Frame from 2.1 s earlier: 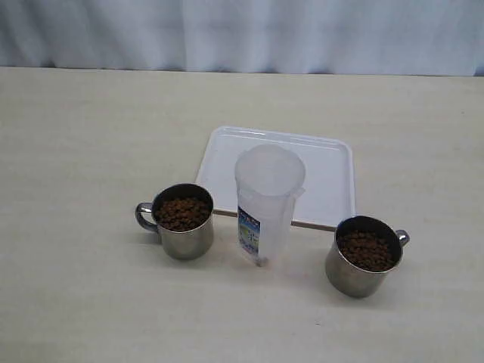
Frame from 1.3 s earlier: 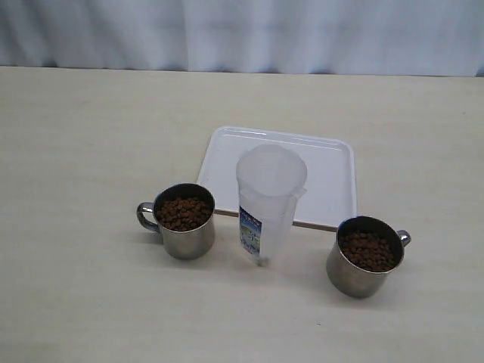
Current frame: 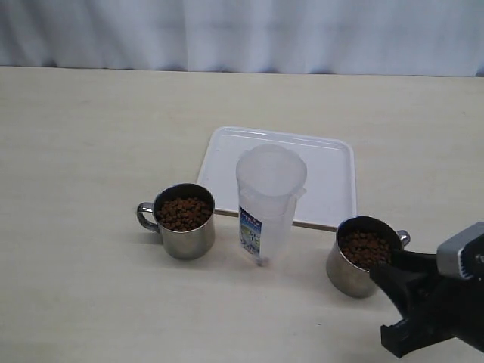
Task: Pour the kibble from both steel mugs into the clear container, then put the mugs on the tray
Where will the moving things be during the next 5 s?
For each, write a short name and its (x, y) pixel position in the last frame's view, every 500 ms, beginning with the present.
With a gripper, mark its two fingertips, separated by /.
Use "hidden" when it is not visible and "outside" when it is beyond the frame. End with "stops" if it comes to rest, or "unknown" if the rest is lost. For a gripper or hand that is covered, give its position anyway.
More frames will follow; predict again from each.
steel mug: (365, 256) (363, 254) (358, 252) (352, 251) (352, 248) (352, 241) (351, 234) (351, 232) (355, 229) (362, 223) (388, 217)
robot's right gripper: (373, 269)/(390, 259) (348, 281)/(392, 262) (336, 277)/(379, 257) (336, 260)/(379, 238) (334, 254)/(374, 223) (340, 249)/(379, 224) (337, 240)/(375, 216) (339, 257)/(380, 231) (334, 244)/(375, 218) (342, 235)/(380, 215) (377, 224)/(421, 212)

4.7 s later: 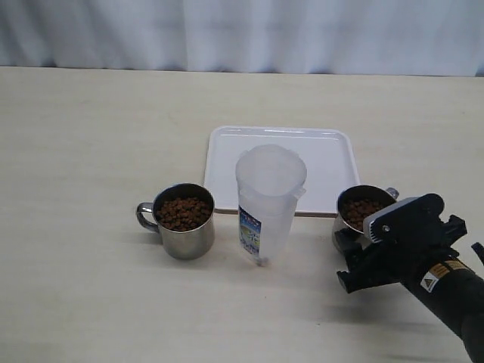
steel mug: (365, 221) (404, 214) (394, 196) (394, 188) (393, 180) (380, 169) (347, 208) (337, 227) (347, 209) (377, 196) (407, 184)
robot's right gripper: (347, 232)/(386, 213) (386, 221)/(432, 211) (375, 203)/(419, 193) (387, 188)/(431, 182) (373, 188)/(417, 174) (367, 161)/(415, 137) (329, 237)/(361, 204) (326, 249)/(354, 218) (335, 228)/(366, 202) (384, 210)/(423, 193) (393, 191)/(431, 179)

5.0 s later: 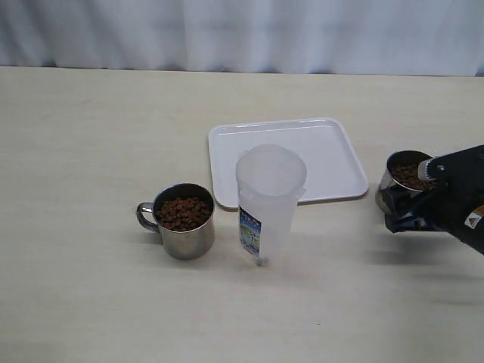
steel mug: (407, 184) (394, 169) (395, 168) (396, 168) (396, 168) (403, 167) (417, 163) (432, 160) (388, 130) (343, 113) (325, 111)
robot's right gripper: (393, 191)/(431, 179) (379, 177)/(414, 165) (371, 172)/(411, 162) (367, 173)/(406, 162) (368, 166)/(402, 157) (391, 152)/(432, 141) (429, 138)/(479, 127) (404, 162)/(450, 146) (357, 129)/(403, 98) (310, 132)/(345, 90) (302, 124)/(329, 77)

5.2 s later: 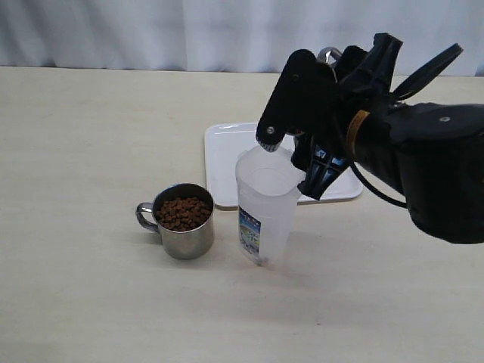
steel mug: (323, 110) (322, 118) (324, 113) (318, 108) (315, 108) (318, 108) (318, 108) (311, 103) (310, 101) (309, 100) (307, 94)
robot's right gripper: (302, 128)/(326, 80) (304, 142)/(323, 93) (301, 143)/(317, 90) (299, 130)/(309, 75) (301, 135)/(302, 83) (304, 133)/(302, 81) (307, 132)/(299, 82) (303, 128)/(292, 78) (304, 126)/(289, 78) (306, 123)/(286, 77) (306, 120)/(284, 75)

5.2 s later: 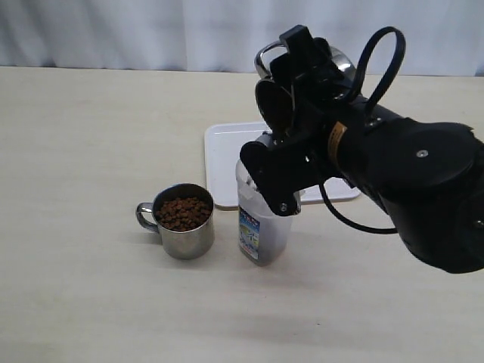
steel mug: (306, 92) (306, 92) (303, 93) (291, 98) (289, 97) (287, 96) (278, 98) (344, 106) (410, 115) (452, 127) (430, 149)
robot's right gripper: (303, 113)/(282, 67) (306, 112)/(277, 71) (305, 111)/(273, 74) (294, 116)/(259, 80) (303, 107)/(261, 81) (292, 111)/(248, 86) (286, 108)/(235, 93) (307, 114)/(258, 96) (380, 26)/outside (412, 124)/(462, 113) (398, 73)/(427, 74)

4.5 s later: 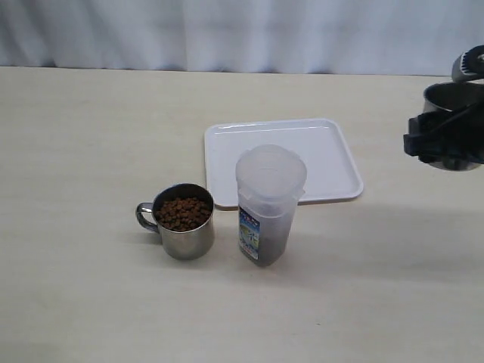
steel mug: (454, 126) (431, 148) (408, 170) (395, 186) stops
robot's right gripper: (419, 122)/(469, 111) (392, 74)/(423, 74) (392, 158)/(425, 148) (366, 189)/(392, 172) (380, 176)/(416, 151) outside outside outside outside outside outside

